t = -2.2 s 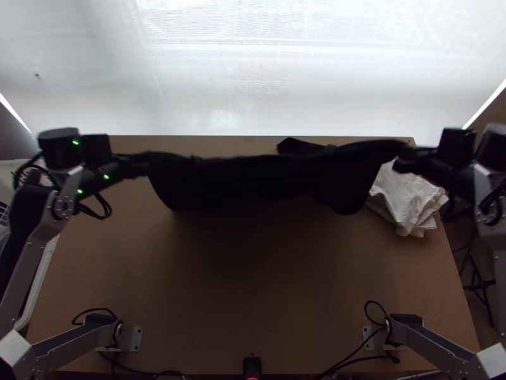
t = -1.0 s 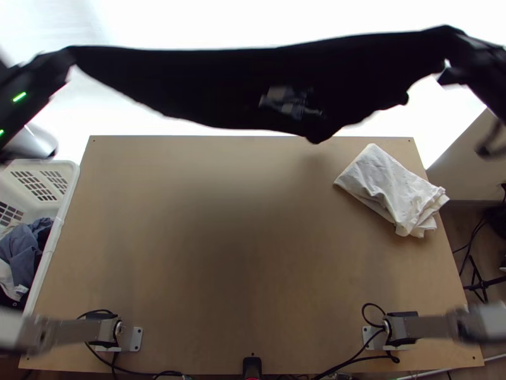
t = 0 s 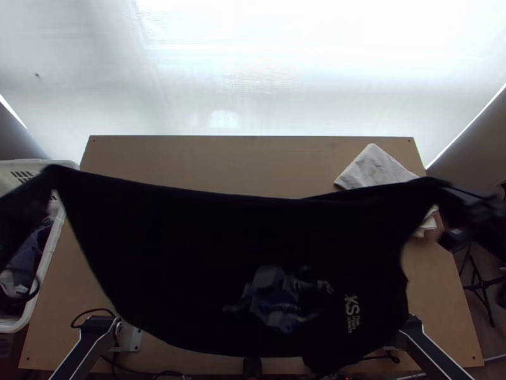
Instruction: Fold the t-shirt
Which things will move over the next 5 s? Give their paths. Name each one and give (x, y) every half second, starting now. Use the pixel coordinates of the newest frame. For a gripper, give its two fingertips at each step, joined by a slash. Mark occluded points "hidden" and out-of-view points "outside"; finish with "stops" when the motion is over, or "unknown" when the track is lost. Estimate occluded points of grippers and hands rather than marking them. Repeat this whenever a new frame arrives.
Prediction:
black t-shirt: (242, 267) (247, 255) (252, 244) (254, 241) (254, 243) (254, 249) (254, 253) stops
robot's left gripper: (66, 165)/(66, 165) (144, 175)/(144, 175) (148, 159)/(148, 159) (142, 155)/(142, 155) (147, 174)/(147, 174) (150, 189)/(150, 189) (149, 204)/(149, 204) (157, 218)/(157, 218) (145, 224)/(168, 219) (143, 248)/(167, 245) (144, 255)/(168, 251)
robot's right gripper: (421, 180)/(421, 180) (348, 181)/(348, 181) (341, 164)/(341, 163) (337, 158)/(338, 158) (341, 166)/(341, 166) (343, 188)/(343, 188) (345, 210)/(345, 210) (338, 219)/(348, 219) (342, 242)/(370, 244) (334, 282)/(360, 287) (341, 286)/(366, 295)

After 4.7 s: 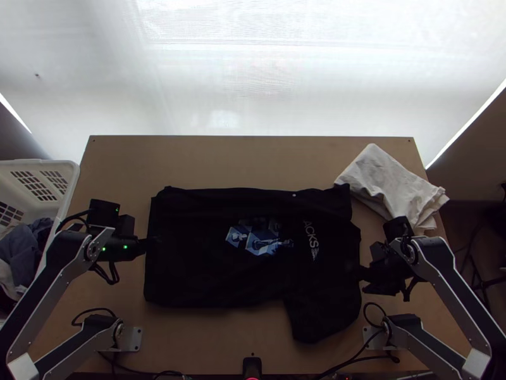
black t-shirt: (254, 253) (254, 253) (254, 253) (254, 253) (254, 253) (254, 253) (254, 253) (255, 249) (257, 245) (254, 229) (254, 224)
robot's left gripper: (144, 254)/(169, 251) (144, 253)/(168, 250) (140, 250)/(164, 246) (133, 255)/(158, 251) (134, 288)/(160, 292) (133, 295)/(158, 303) (144, 294)/(162, 301) (152, 281)/(152, 281) (154, 264)/(154, 264) (155, 231)/(155, 231) (153, 212)/(153, 212)
robot's right gripper: (337, 284)/(363, 291) (341, 288)/(365, 296) (341, 293)/(358, 297) (347, 293)/(349, 293) (349, 291)/(349, 291) (350, 290)/(350, 290) (351, 289)/(351, 289) (354, 286)/(354, 286) (350, 270)/(350, 270) (352, 233)/(352, 233) (352, 205)/(353, 205)

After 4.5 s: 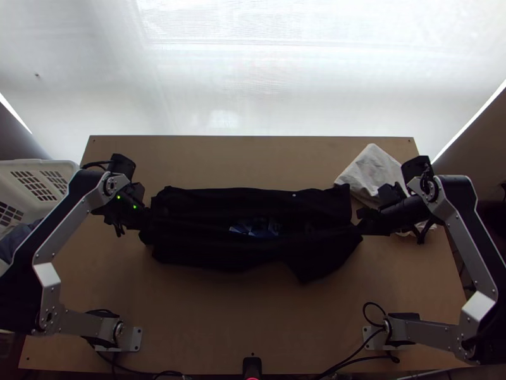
black t-shirt: (254, 229) (254, 224) (254, 219) (254, 215) (254, 215) (254, 215) (254, 215) (255, 215) (257, 213) (258, 212) (230, 212)
robot's left gripper: (155, 231)/(155, 231) (153, 212)/(153, 212) (161, 207)/(161, 207) (160, 207)/(180, 202) (136, 205)/(158, 194) (131, 222)/(151, 209) (137, 224)/(155, 212) (154, 223)/(168, 211) (168, 223)/(182, 213) (186, 221)/(186, 221) (153, 213)/(153, 213)
robot's right gripper: (352, 233)/(352, 233) (352, 205)/(353, 205) (347, 194)/(348, 194) (351, 184)/(360, 186) (297, 182)/(308, 180) (237, 222)/(252, 209) (240, 229)/(255, 215) (242, 230)/(257, 216) (244, 224)/(260, 211) (248, 216)/(266, 203) (270, 196)/(291, 185)

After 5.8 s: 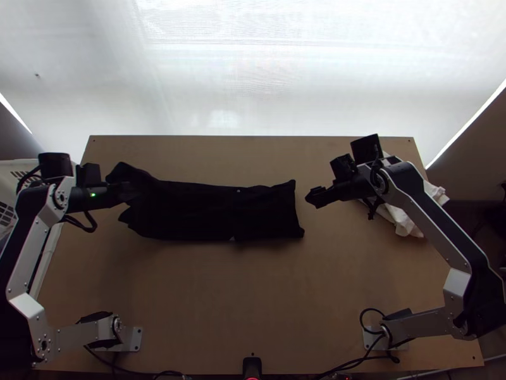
black t-shirt: (206, 208) (223, 208) (240, 208) (257, 208) (257, 208) (257, 208) (258, 207) (259, 207) (260, 207) (257, 207) (279, 193)
robot's left gripper: (140, 195)/(141, 194) (195, 190)/(195, 190) (250, 203)/(250, 203) (282, 209)/(293, 208) (263, 179)/(283, 175) (205, 180)/(227, 177) (190, 185)/(212, 182) (203, 190)/(225, 190) (210, 198)/(232, 201) (200, 197)/(223, 199) (192, 191)/(214, 192)
robot's right gripper: (303, 199)/(326, 192) (312, 206)/(335, 200) (316, 213)/(338, 208) (314, 217)/(337, 212) (306, 210)/(329, 203) (256, 190)/(275, 189) (271, 199)/(292, 199) (300, 203)/(322, 206) (302, 203)/(319, 212) (274, 205)/(289, 212) (289, 197)/(291, 197)

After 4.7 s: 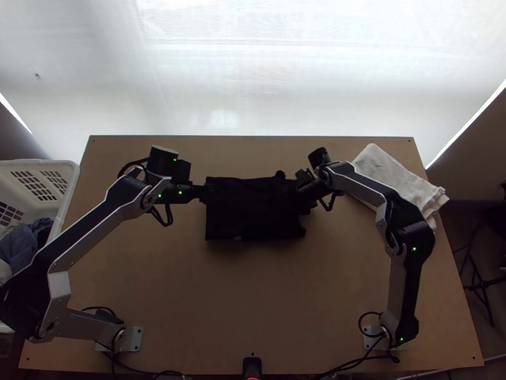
black t-shirt: (256, 207) (294, 183) (340, 155) (372, 148) (393, 151) (397, 170) (402, 188) stops
robot's left gripper: (199, 195)/(221, 197) (191, 190)/(214, 191) (197, 191)/(219, 192) (199, 193)/(221, 193) (198, 189)/(221, 190) (198, 181)/(221, 182) (186, 170)/(210, 170) (161, 166)/(184, 163) (127, 173)/(152, 168) (80, 184)/(109, 178) (71, 225)/(101, 219)
robot's right gripper: (271, 208)/(281, 212) (304, 182)/(306, 183) (340, 141)/(342, 142) (383, 122)/(385, 124) (405, 143)/(406, 145) (424, 185)/(433, 195) (436, 179)/(466, 193) (396, 162)/(426, 167) (388, 170)/(417, 174) (410, 145)/(450, 149) (402, 210)/(441, 212)

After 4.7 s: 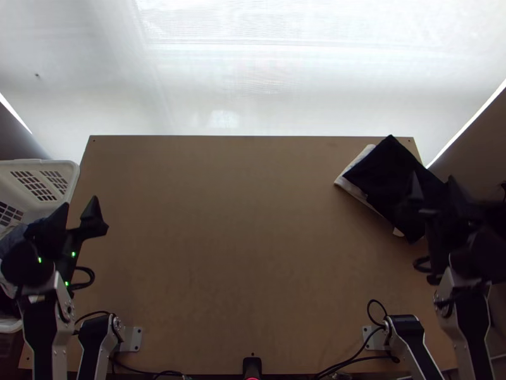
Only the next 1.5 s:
robot's left gripper: (70, 203)/(100, 197) (78, 233)/(106, 226) (87, 240)/(113, 231) (87, 241)/(113, 233)
robot's right gripper: (410, 171)/(450, 175) (392, 222)/(428, 225) (383, 231)/(417, 233) (382, 231)/(416, 234)

